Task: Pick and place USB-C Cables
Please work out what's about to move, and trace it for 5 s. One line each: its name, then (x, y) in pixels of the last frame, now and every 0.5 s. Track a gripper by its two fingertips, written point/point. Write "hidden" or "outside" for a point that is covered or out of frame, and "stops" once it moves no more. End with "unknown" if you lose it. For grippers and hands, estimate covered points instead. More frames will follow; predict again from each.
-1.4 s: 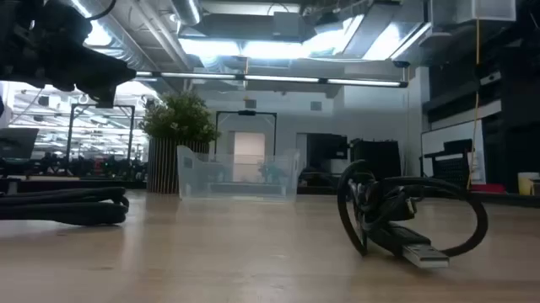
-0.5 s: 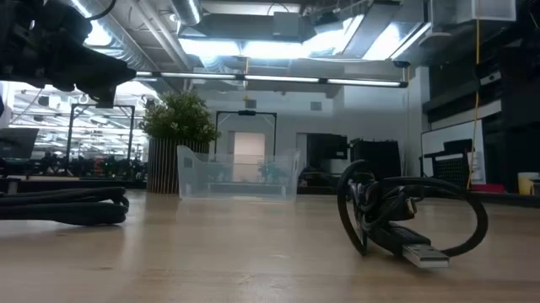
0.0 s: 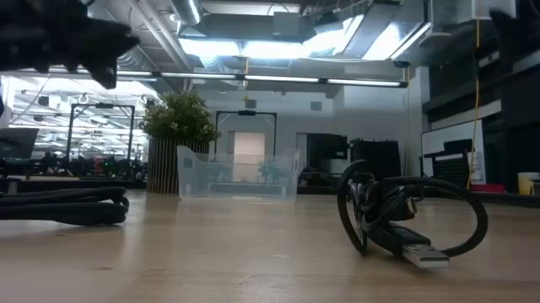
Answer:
robot's left gripper: (138, 37)/(131, 28) outside outside outside outside (234, 19)/(234, 14) (203, 66)/(202, 60) (190, 74)/(186, 68) (175, 68)/(170, 60) (153, 117)/(145, 113) (149, 135)/(147, 132)
robot's right gripper: outside/(503, 6) outside outside outside outside (415, 18)/(417, 27) (401, 147)/(403, 145) (375, 168)/(376, 166) (408, 178)/(415, 181) (447, 183)/(450, 183) (480, 182)/(479, 183)

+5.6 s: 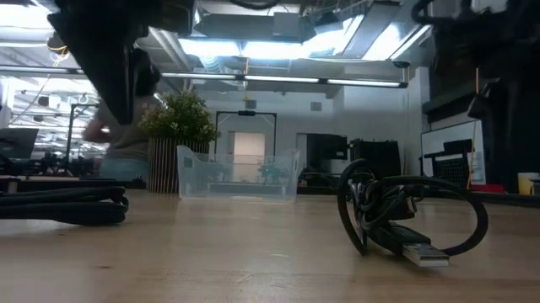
thick black bundled cable: (52, 206) (52, 206) (52, 206) (55, 205) (81, 200) (121, 190) (195, 162) (207, 172) (220, 182) (227, 188) (227, 188)
robot's left gripper: (128, 122)/(123, 115) (100, 167)/(90, 164) (9, 172)/outside (12, 224)/outside (76, 230)/(70, 235) (132, 222)/(129, 224) (221, 158)/(220, 159) (242, 135)/(241, 136) (239, 154)/(238, 155) (250, 150)/(252, 151) (197, 141)/(192, 142)
robot's right gripper: (524, 157)/(509, 169) outside outside outside outside outside outside outside outside outside/(513, 137) outside/(527, 160)

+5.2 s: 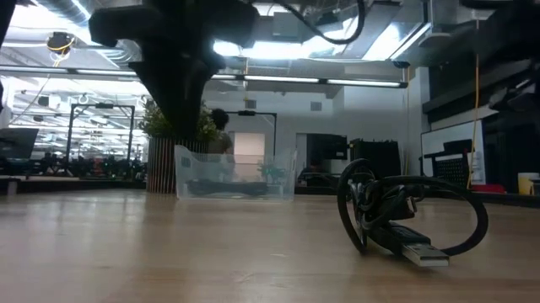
white bundled cable: hidden hidden hidden (446, 133) (333, 80) (268, 101) (240, 152) (232, 187) stops
robot's left gripper: (193, 135)/(187, 137) (193, 132)/(186, 134) (197, 132)/(190, 134) (195, 132)/(189, 134) (127, 112)/(117, 116) (135, 63)/(126, 71) (150, 37)/(144, 46) (150, 38)/(145, 45) (179, 35)/(178, 43) (228, 63)/(234, 66) (243, 77)/(251, 76)
robot's right gripper: outside outside outside (447, 141)/(444, 141) (329, 93)/(329, 92) (258, 93)/(259, 94) (235, 145)/(238, 148) (314, 126)/(318, 134) (507, 111)/(502, 116) outside outside

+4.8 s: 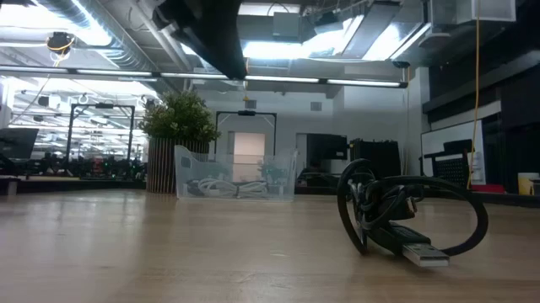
white coiled cable: hidden hidden hidden (521, 165) (401, 52) (296, 93) (268, 126) (242, 179) stops
robot's left gripper: (238, 76)/(245, 77) (259, 68)/(268, 62) (258, 64)/(267, 59) (256, 64)/(263, 59) (241, 63)/(246, 56) (125, 70)/(109, 56) (77, 45)/(48, 31) (94, 52)/(70, 41) (101, 52)/(79, 41) (212, 48)/(208, 46) outside
robot's right gripper: outside outside outside outside (376, 63)/(377, 64) (272, 83)/(273, 84) (244, 132)/(244, 133) (242, 132)/(246, 136) (381, 128)/(378, 131) (463, 96)/(461, 101) (532, 88)/(531, 97)

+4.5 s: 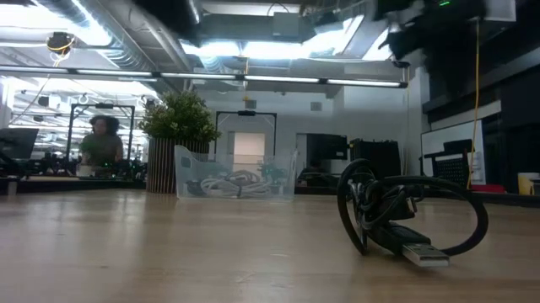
black cable with silver USB plug: (405, 214) (405, 214) (405, 214) (405, 214) (405, 214) (405, 214) (405, 214) (414, 215) (363, 219) (338, 221) (336, 221)
robot's left gripper: (212, 48)/(208, 46) outside outside (325, 18)/(341, 3) (333, 109)/(356, 98) (340, 169)/(367, 160) (359, 191)/(389, 181) (327, 238)/(360, 231) (282, 257)/(293, 257) (299, 235)/(299, 235) (370, 172)/(371, 172)
robot's right gripper: (463, 96)/(461, 101) (532, 88)/(531, 97) (536, 95)/(533, 103) (520, 100)/(518, 107) (495, 106)/(495, 110) (493, 107)/(491, 110) (485, 108)/(483, 110) stops

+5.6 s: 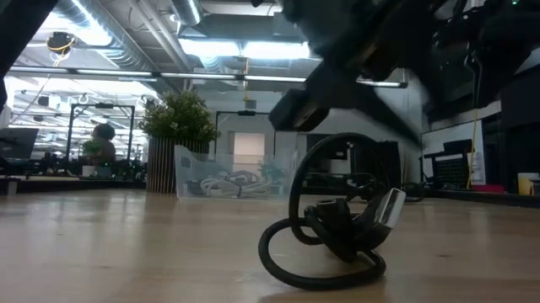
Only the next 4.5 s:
black cable with silver USB plug: (336, 221) (336, 221) (336, 221) (336, 221) (336, 221) (336, 221) (329, 224) (297, 234) (260, 216) (245, 210)
robot's left gripper: (432, 142)/(461, 121) outside outside (303, 85)/(335, 70) (319, 127)/(353, 113) (332, 155)/(369, 142) (337, 183)/(377, 170) (336, 284)/(383, 281) (312, 209)/(342, 208) (281, 183)/(303, 184)
robot's right gripper: (487, 108)/(483, 110) (487, 108)/(483, 110) (489, 112)/(485, 114) (509, 150)/(505, 148) (507, 147)/(498, 148) outside (538, 67)/(522, 81) outside/(536, 78) outside/(530, 80) outside/(529, 80)

